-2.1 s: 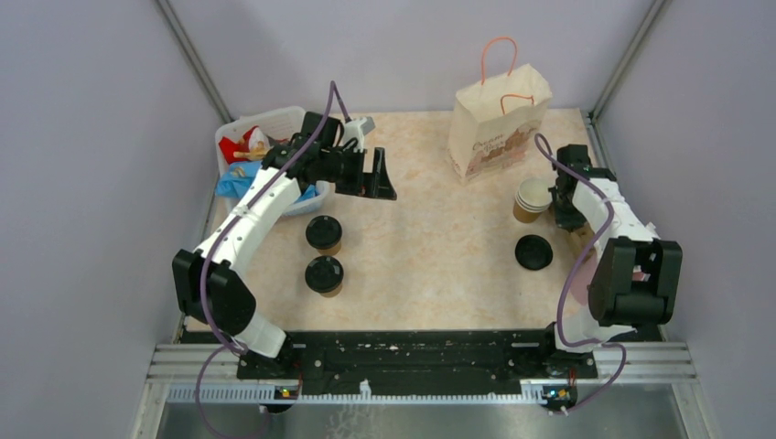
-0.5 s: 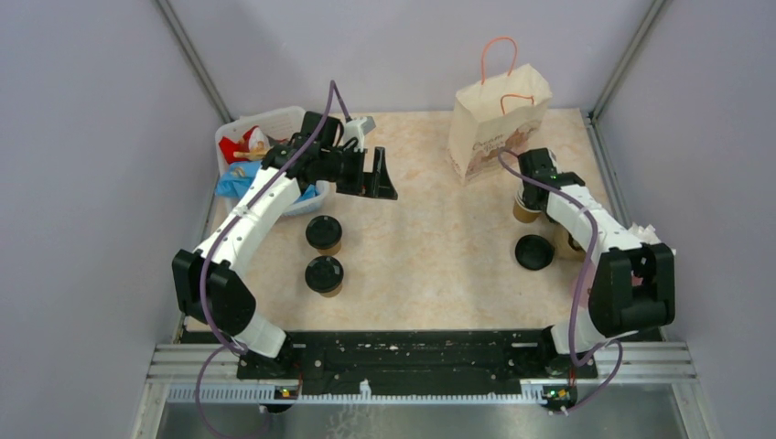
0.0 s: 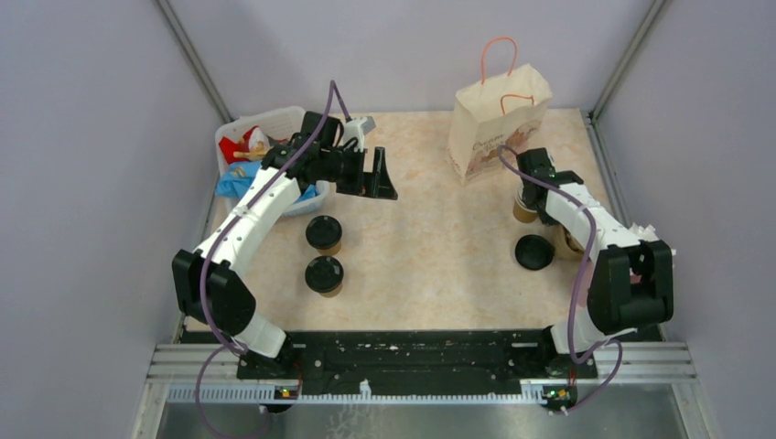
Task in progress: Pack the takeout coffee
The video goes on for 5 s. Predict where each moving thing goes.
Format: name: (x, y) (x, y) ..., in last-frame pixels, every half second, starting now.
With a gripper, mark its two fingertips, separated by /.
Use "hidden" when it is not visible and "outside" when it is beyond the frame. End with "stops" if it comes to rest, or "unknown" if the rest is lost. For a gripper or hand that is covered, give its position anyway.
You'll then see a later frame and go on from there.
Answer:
brown pulp cup carrier: (574, 222) (574, 222) (575, 220) (573, 202) (567, 173) (519, 169) (438, 185) (416, 186) (414, 184) (409, 172) (411, 166)
robot's left gripper: (371, 193)/(396, 195) (371, 193)/(396, 195) (371, 193)/(396, 195) (370, 192)/(395, 195) (371, 192)/(396, 194) (375, 169)/(392, 159) (371, 177)/(382, 166) (372, 176)/(374, 175) (375, 173)/(375, 173) (363, 165)/(363, 165) (362, 162)/(362, 162)
robot's right gripper: (568, 219)/(569, 219) (568, 221)/(571, 220) (573, 223)/(573, 222) (585, 222)/(585, 221) (590, 201)/(590, 201) (499, 173)/(499, 173) (430, 211)/(431, 211) (430, 207)/(430, 207) (427, 232)/(454, 200) (468, 170)/(482, 178) (468, 170)/(465, 179)

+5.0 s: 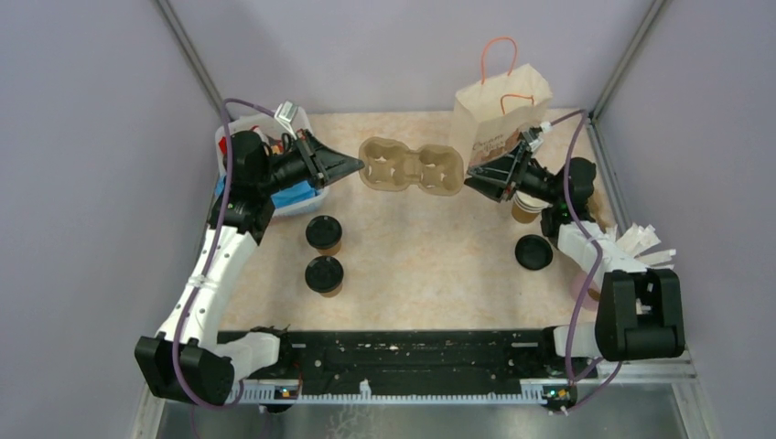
brown pulp cup carrier: (411, 166) (413, 166) (415, 166) (486, 155) (556, 161) (585, 185) (577, 188) (574, 188) (569, 190) stops
robot's left gripper: (362, 162)/(362, 162) (363, 162)/(363, 162) (364, 161)/(364, 161) (361, 161)/(373, 149) (431, 136)/(456, 130) (469, 97)/(493, 101) (499, 100)/(511, 125) (500, 92)/(512, 112) (498, 108)/(510, 125) (500, 73)/(516, 93) (508, 92)/(515, 103)
robot's right gripper: (468, 170)/(465, 179) (463, 170)/(461, 174) (463, 169)/(463, 169) (491, 146)/(491, 147) (620, 166)/(620, 166) (613, 200)/(614, 200) (611, 207)/(612, 207) (609, 207)/(609, 207) stops

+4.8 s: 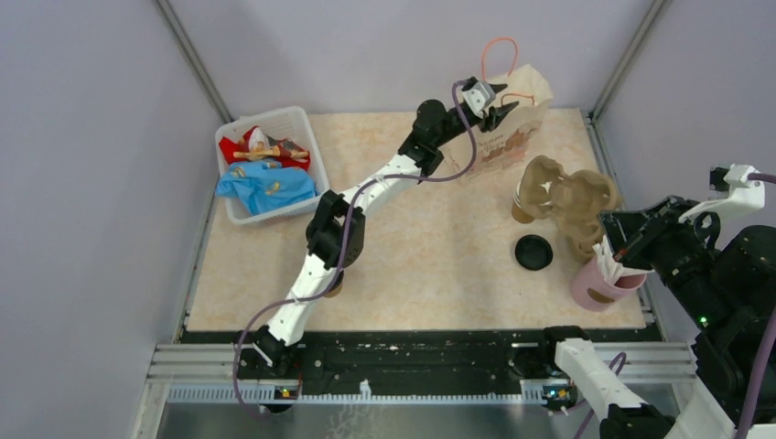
paper bag with orange handles: (497, 122) (491, 133) (461, 188) (432, 230) (436, 213) (449, 194) stops
brown pulp cup carrier: (567, 192) (569, 189) (564, 174) (540, 166) (521, 169) (516, 168) (524, 150) (509, 153) (482, 159) (456, 165) (446, 168)
robot's left gripper: (507, 86)/(517, 101) (509, 101)/(509, 101) (475, 126)/(475, 126) (435, 184)/(435, 184) (449, 130)/(449, 130) (436, 179)/(439, 184) (399, 145)/(423, 162) (428, 151)/(437, 154) (448, 183)/(450, 185) (440, 193)/(443, 195) (382, 151)/(402, 151)
robot's right gripper: (604, 208)/(604, 208) (602, 208)/(603, 208) (610, 193)/(610, 193) (568, 177)/(568, 177) (572, 165)/(572, 165) (557, 168)/(558, 169) (567, 146)/(567, 146) (545, 147)/(545, 147) (527, 146)/(527, 146) (483, 149)/(484, 150) (468, 156)/(468, 156)

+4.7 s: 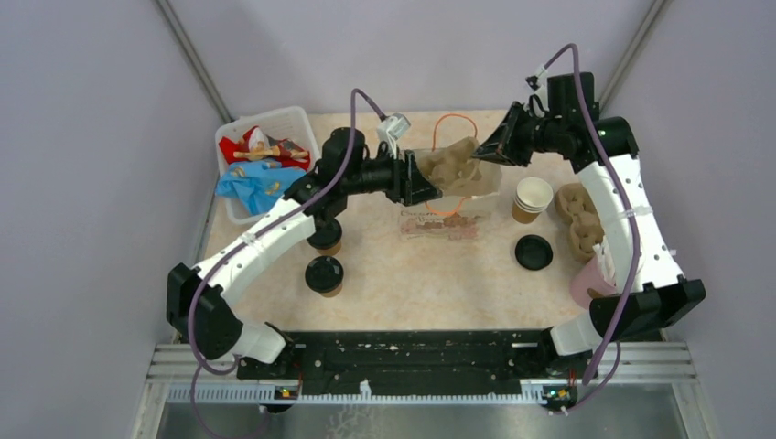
paper bag with orange handles: (449, 194) (440, 192) (437, 193) (438, 192) (440, 191) (432, 187) (424, 183) (420, 178) (419, 174) (419, 170) (426, 181)
brown pulp cup carrier: (451, 167) (441, 169) (441, 179) hidden hidden hidden hidden hidden hidden hidden hidden
robot's left gripper: (428, 184)/(440, 191) (383, 158)/(403, 155) (381, 164)/(402, 161) (383, 165)/(405, 162) (400, 154)/(400, 154) (389, 122)/(389, 122) (354, 163)/(385, 164) (361, 117)/(392, 120) (398, 108)/(419, 118) (416, 94)/(416, 94) (420, 96)/(420, 96)
robot's right gripper: (473, 155)/(474, 155) (465, 157)/(465, 157) (468, 157)/(486, 167) (483, 154)/(512, 157) (485, 164)/(485, 164) (490, 132)/(490, 132) (468, 167)/(498, 166) (439, 177)/(463, 187) (411, 158)/(425, 186) (409, 159)/(409, 162) (438, 220)/(438, 220)

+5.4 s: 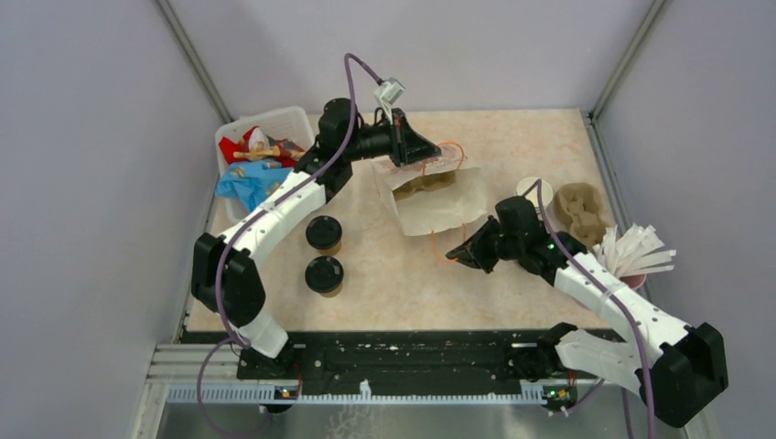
paper bag with orange handles: (434, 194) (431, 183) (448, 178) (451, 202) (436, 181) (402, 206) (407, 205) (430, 173) (434, 179) (434, 188) (433, 192)
brown pulp cup carrier: (424, 186) (423, 189) hidden hidden hidden (397, 205) (394, 211) hidden hidden hidden hidden
robot's left gripper: (439, 148)/(439, 148) (433, 134)/(433, 134) (423, 79)/(423, 79) (400, 144)/(400, 144) (415, 108)/(415, 108) (417, 163)/(417, 163) (415, 155)/(415, 155) (411, 102)/(411, 102) (405, 129)/(405, 129) (404, 90)/(404, 90) (407, 123)/(407, 123)
robot's right gripper: (449, 254)/(449, 254) (452, 230)/(452, 231) (452, 138)/(452, 138) (449, 173)/(449, 173) (449, 206)/(449, 206) (448, 237)/(448, 237) (447, 217)/(447, 217) (459, 145)/(459, 145) (464, 201)/(464, 201) (474, 149)/(474, 149) (471, 174)/(471, 174)

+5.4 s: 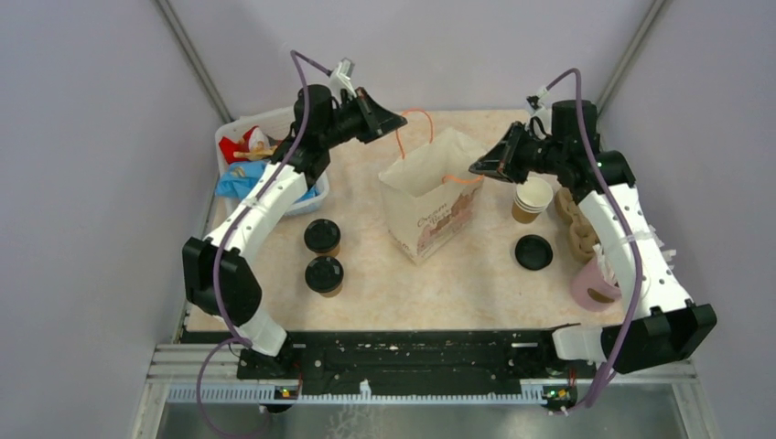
coffee cup with black lid: (324, 276) (324, 276) (324, 276) (324, 276) (324, 276) (324, 276) (341, 277) (374, 280) (407, 283) (416, 283) hidden
robot's left gripper: (405, 119)/(405, 119) (404, 117)/(404, 117) (373, 130)/(400, 128) (301, 245)/(333, 231) (294, 286)/(321, 264) (301, 284)/(320, 269) (314, 279)/(330, 269) (340, 280)/(351, 273) (390, 282)/(401, 278) (388, 280)/(409, 276) (326, 259)/(355, 252)
robot's right gripper: (471, 168)/(472, 168) (479, 163)/(479, 163) (476, 157)/(496, 166) (490, 180)/(519, 186) (487, 214)/(514, 220) (482, 218)/(507, 224) (473, 225)/(498, 230) (467, 255)/(490, 260) (456, 273)/(481, 275) (435, 309)/(466, 294) (403, 292)/(436, 273)

